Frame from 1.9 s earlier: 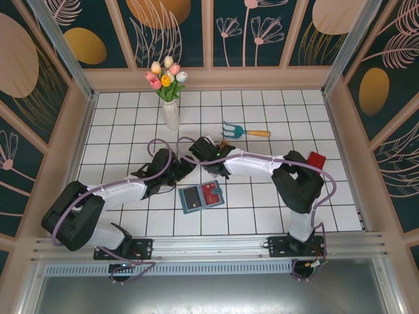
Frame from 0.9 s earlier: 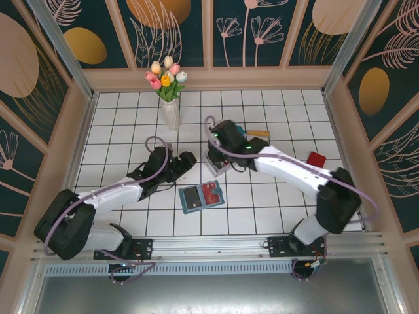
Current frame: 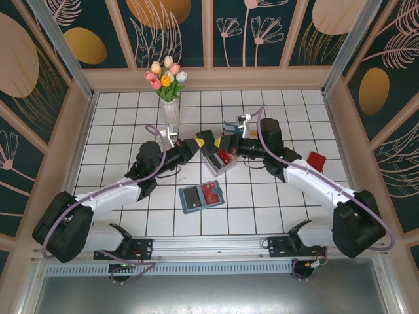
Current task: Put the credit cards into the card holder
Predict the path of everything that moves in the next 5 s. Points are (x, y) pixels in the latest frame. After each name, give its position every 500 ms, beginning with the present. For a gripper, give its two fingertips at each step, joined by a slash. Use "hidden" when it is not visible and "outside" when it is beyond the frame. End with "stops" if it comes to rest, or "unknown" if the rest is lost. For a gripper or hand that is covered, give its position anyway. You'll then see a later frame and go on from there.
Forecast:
black credit card: (208, 143) (209, 146) (210, 155) (208, 181) (215, 182) (218, 184) (221, 186) (218, 184) (212, 184) (217, 181) (211, 187)
robot's left gripper: (202, 142)/(203, 142) (204, 145)/(205, 145) (190, 159)/(199, 154) (182, 187)/(192, 182) (178, 192)/(190, 187) (180, 195)/(190, 192) (181, 195)/(190, 192) (181, 195)/(189, 192) (182, 194)/(190, 191) (175, 191)/(187, 186) (174, 190)/(186, 184)
robot's right gripper: (216, 143)/(216, 143) (215, 145)/(216, 146) (216, 152)/(216, 152) (209, 181)/(210, 181) (219, 179)/(219, 179) (225, 185)/(226, 185) (224, 184)/(225, 184) (220, 183)/(221, 183) (214, 182)/(215, 182) (220, 179)/(220, 179) (213, 181)/(213, 181)

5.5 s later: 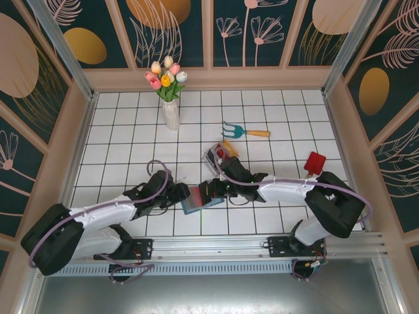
black credit card: (206, 193) (202, 194) (205, 194) (202, 195) (196, 196) (192, 196) (191, 197) (191, 196) (194, 196) stops
robot's left gripper: (177, 196)/(188, 191) (181, 196)/(186, 194) (181, 195)/(185, 193) (182, 195)/(185, 194) (181, 195)/(185, 193) (181, 195)/(185, 193) (180, 195)/(184, 193) (178, 193)/(183, 190) (174, 193)/(180, 190) (188, 162)/(199, 157) (200, 160)/(212, 154)
robot's right gripper: (208, 191)/(208, 191) (206, 192)/(206, 192) (210, 191)/(211, 191) (206, 193)/(206, 194) (199, 194)/(199, 194) (199, 195)/(202, 195) (197, 196)/(198, 196) (200, 193)/(204, 193) (209, 184)/(215, 183) (233, 137)/(242, 136) (230, 148)/(239, 145)

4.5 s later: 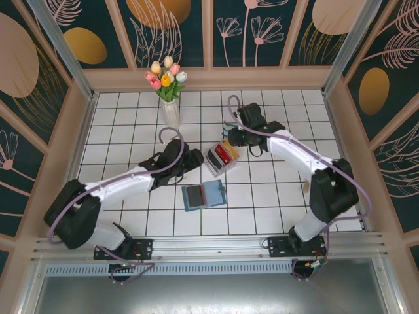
gold credit card: (230, 148) (230, 148) hidden (232, 147) (232, 146) (230, 144) (225, 140) (219, 136) (216, 135) (204, 155) (198, 179)
robot's left gripper: (188, 162)/(199, 156) (200, 160)/(212, 154) (202, 163)/(212, 158) (202, 163)/(212, 158) (203, 163)/(212, 158) (203, 163)/(212, 158) (202, 158)/(213, 153) (200, 145)/(208, 139) (210, 136)/(211, 135) (200, 150)/(200, 150) (193, 189)/(194, 189)
robot's right gripper: (233, 137)/(242, 136) (230, 148)/(239, 145) (231, 149)/(240, 145) (233, 147)/(241, 144) (236, 144)/(240, 143) (235, 142)/(235, 142) (234, 138)/(234, 138) (225, 134)/(225, 134) (222, 134)/(222, 134) (226, 152)/(230, 155) (224, 183)/(230, 185)

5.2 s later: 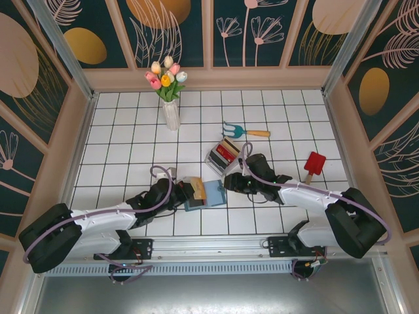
gold credit card: (197, 188) (200, 192) (204, 193) (208, 193) (212, 194) (215, 193) (218, 193) (220, 193) (216, 193) stops
robot's left gripper: (194, 188)/(194, 188) (196, 191)/(196, 191) (200, 193)/(200, 193) (202, 194)/(203, 194) (207, 194)/(209, 193) (212, 194)/(217, 192) (211, 194)/(217, 192) (213, 194)/(221, 192) (207, 193)/(217, 191) (193, 185)/(202, 182) (189, 193)/(197, 190)
robot's right gripper: (224, 183)/(230, 184) (223, 187)/(227, 187) (224, 190)/(226, 191) (223, 190)/(226, 191) (223, 190)/(225, 191) (222, 191)/(224, 192) (227, 188)/(233, 189) (225, 191)/(231, 193) (232, 189)/(237, 191) (214, 185)/(224, 184) (215, 189)/(227, 187)

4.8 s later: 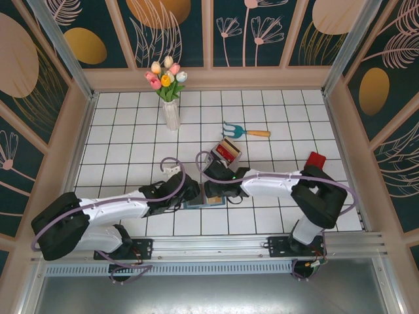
clear box of cards: (223, 157) (223, 157) (223, 157) (223, 157) (223, 157) (223, 157) (223, 157) (225, 156) (228, 154) (231, 152) (231, 151)
black credit card: (218, 161) (218, 161) (218, 161) (218, 161) (218, 161) (218, 161) (218, 161) hidden hidden (217, 156) (217, 149)
robot's left gripper: (188, 190)/(196, 187) (191, 191)/(198, 189) (193, 191)/(199, 189) (193, 191)/(199, 189) (194, 190)/(201, 188) (186, 173)/(196, 169) (186, 175)/(197, 169) (186, 176)/(197, 170) (187, 176)/(198, 171) (187, 177)/(198, 171) (188, 160)/(197, 153)
robot's right gripper: (210, 189)/(223, 186) (227, 187)/(236, 186) (236, 188)/(244, 188) (241, 188)/(249, 187) (243, 176)/(252, 175) (220, 155)/(227, 153) (216, 159)/(223, 155) (219, 158)/(226, 153) (222, 153)/(224, 151) (223, 150)/(223, 150) (222, 138)/(223, 138)

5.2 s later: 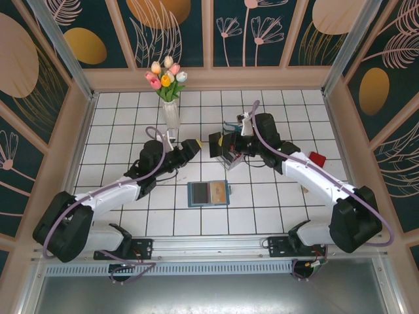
black credit card: (216, 145) (212, 143) (215, 143) (220, 157) (224, 185) (227, 186) (230, 187) (227, 185) (225, 183) (228, 183) (229, 186)
robot's left gripper: (195, 151)/(201, 144) (205, 143)/(206, 142) (206, 142)/(206, 142) (193, 158)/(200, 152) (184, 185)/(194, 180) (185, 190)/(195, 185) stops
robot's right gripper: (220, 142)/(221, 142) (217, 139)/(217, 139) (218, 139)/(218, 140) (219, 156)/(219, 157) (228, 184)/(228, 184) (230, 183)/(230, 183) (233, 184)/(233, 184) (230, 183)/(230, 184) (227, 180)/(227, 181) (231, 181)/(231, 181) (232, 183)/(233, 183)

